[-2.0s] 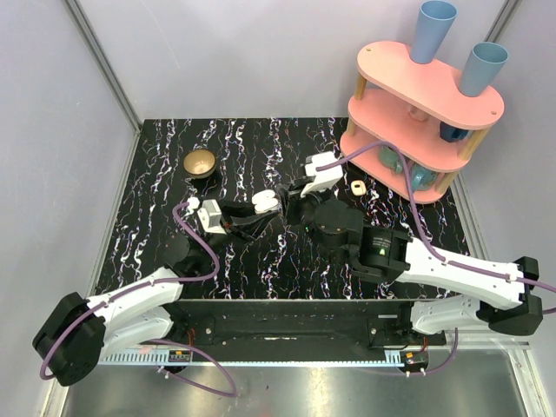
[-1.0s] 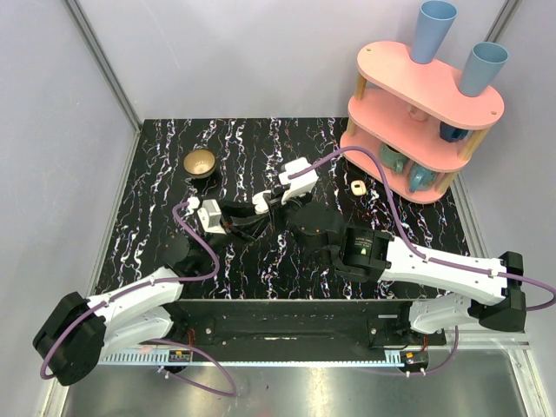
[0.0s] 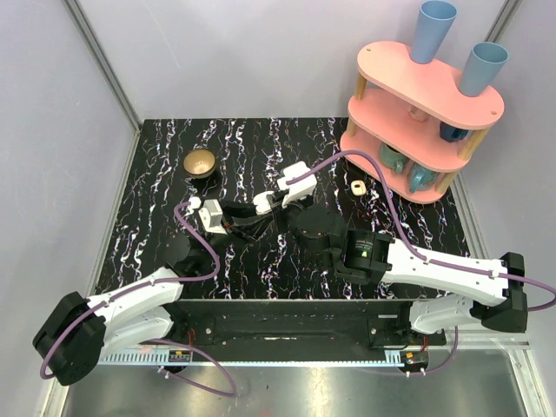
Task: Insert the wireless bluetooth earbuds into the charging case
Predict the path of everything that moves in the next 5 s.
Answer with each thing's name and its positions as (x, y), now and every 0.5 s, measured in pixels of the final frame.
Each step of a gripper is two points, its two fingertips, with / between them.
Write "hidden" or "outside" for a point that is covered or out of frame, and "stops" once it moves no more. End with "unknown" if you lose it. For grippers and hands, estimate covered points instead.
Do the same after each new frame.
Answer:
white charging case: (265, 202) (265, 202) (265, 202) (262, 202) (254, 202) (253, 190) (246, 199) (241, 206) stops
white earbud: hidden hidden (269, 202) (268, 202) (259, 202) (259, 190) (251, 199) (246, 205) stops
left gripper: (260, 207)/(277, 211) (261, 207)/(278, 211) (260, 207)/(277, 211) (257, 208)/(275, 212) (249, 208)/(267, 211) (248, 197)/(266, 200) (241, 206)/(260, 208) (236, 212)/(255, 214) stops
right gripper: (268, 198)/(269, 202) (267, 200)/(270, 204) (262, 206)/(269, 209) (277, 201)/(289, 227) (312, 187)/(315, 220) (349, 165)/(346, 194) (344, 175)/(336, 202) (338, 183)/(327, 207) (334, 189)/(323, 211) (331, 197)/(322, 217) (333, 209)/(326, 224)

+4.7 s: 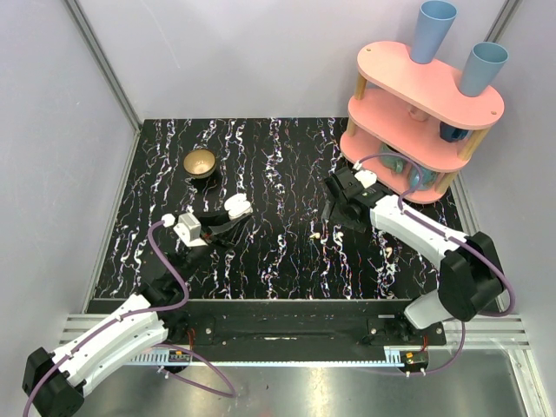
right gripper: (332, 205)/(324, 221) (334, 214)/(328, 227) (337, 222)/(333, 233) (338, 225)/(333, 233) (338, 224)/(332, 232) (337, 212)/(329, 224) (335, 208)/(327, 222) (336, 216)/(329, 227) (337, 224)/(331, 232) (339, 228)/(332, 233) (340, 231)/(333, 234)

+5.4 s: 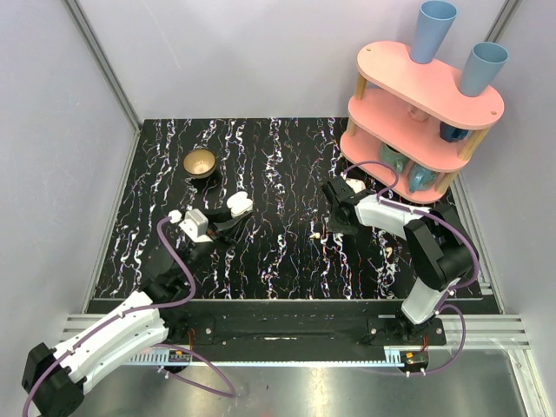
white earbud: (339, 235) (339, 235) (339, 235) (339, 235) (339, 235) (339, 235) (339, 235) hidden hidden hidden (280, 186)
right gripper: (341, 232)/(334, 234) (341, 232)/(334, 234) (341, 233)/(334, 235) (341, 233)/(335, 235) (341, 233)/(336, 235) (341, 233)/(336, 235) (342, 230)/(338, 232) (348, 211)/(344, 213) (336, 197)/(334, 200) (312, 189)/(310, 192) (285, 185)/(282, 189)

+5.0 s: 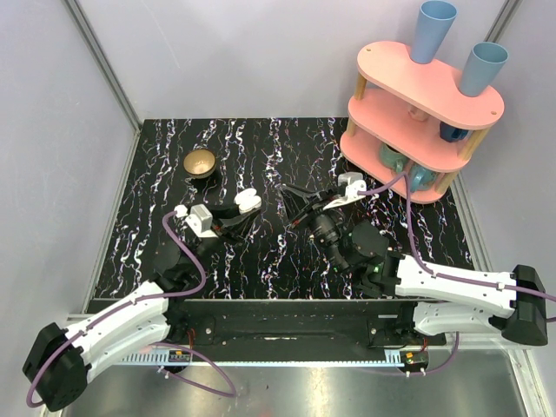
right gripper: (282, 185)/(280, 189) (274, 187)/(271, 191) (261, 192)/(259, 195) (252, 196)/(250, 199) (247, 199)/(246, 203) (246, 200)/(244, 204) (245, 201)/(243, 204) (244, 201)/(242, 205) (243, 202)/(241, 206) (242, 205)/(240, 208) (241, 208)/(239, 211)

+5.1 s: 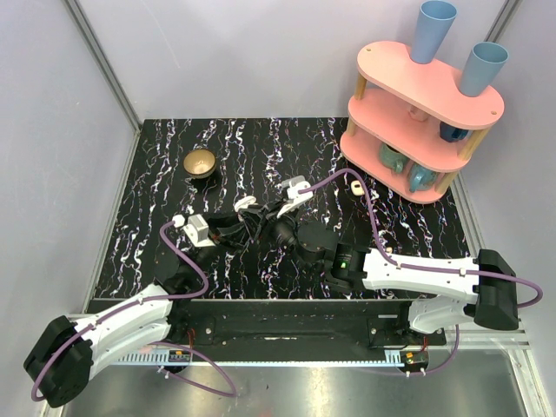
white charging case: (246, 208) (245, 207) (245, 206) (241, 207) (241, 210) (255, 211) (260, 211) (265, 211) (266, 210) (265, 202) (271, 194)
white earbud: hidden hidden (252, 205) (247, 206) (247, 209) (261, 211) (265, 212) (268, 212) hidden hidden hidden
white earbud: hidden hidden (243, 209) (238, 210) (239, 213) (252, 215) (257, 214) (260, 214) hidden hidden hidden
left gripper: (241, 215)/(259, 215) (240, 214)/(258, 215) (240, 213)/(259, 214) (236, 214)/(255, 215) (236, 216)/(255, 218) (249, 215)/(267, 221) (254, 214)/(272, 221) (258, 213)/(276, 220) (259, 211)/(277, 218) (259, 203)/(276, 209) (266, 194)/(281, 201)
right gripper: (241, 208)/(239, 212) (239, 205)/(242, 213) (253, 191)/(258, 214) (273, 169)/(277, 195) (284, 173)/(291, 187) (271, 179)/(283, 191) (265, 186)/(278, 196) (261, 192)/(275, 201) (268, 190)/(282, 199) (292, 181)/(301, 195) (318, 173)/(323, 192)

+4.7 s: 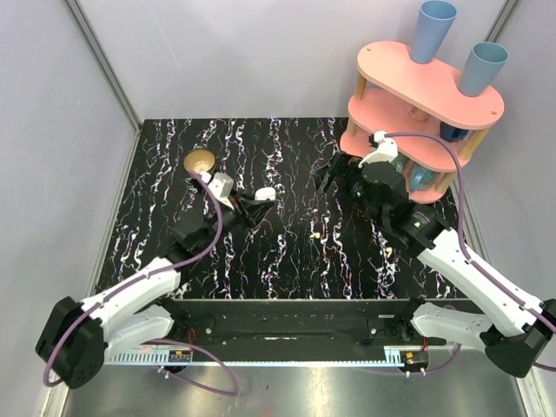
white charging case: (265, 195) (277, 194) (281, 202) (280, 207) (280, 211) (280, 214) (279, 209) stops
left gripper: (258, 196)/(275, 202) (273, 191)/(286, 201) (277, 198)/(289, 207) (277, 202)/(289, 212) (278, 207)/(289, 216) (277, 209)/(289, 219) (272, 205)/(289, 216) (270, 200)/(288, 210) (260, 188)/(276, 194) (242, 189)/(259, 192) (224, 194)/(240, 195)
right gripper: (314, 175)/(320, 192) (322, 172)/(327, 191) (322, 172)/(327, 191) (321, 173)/(325, 192) (319, 174)/(324, 192) (318, 175)/(322, 193) (318, 175)/(323, 193) (324, 174)/(328, 191) (343, 178)/(342, 191) (345, 185)/(344, 201) (349, 179)/(348, 192)

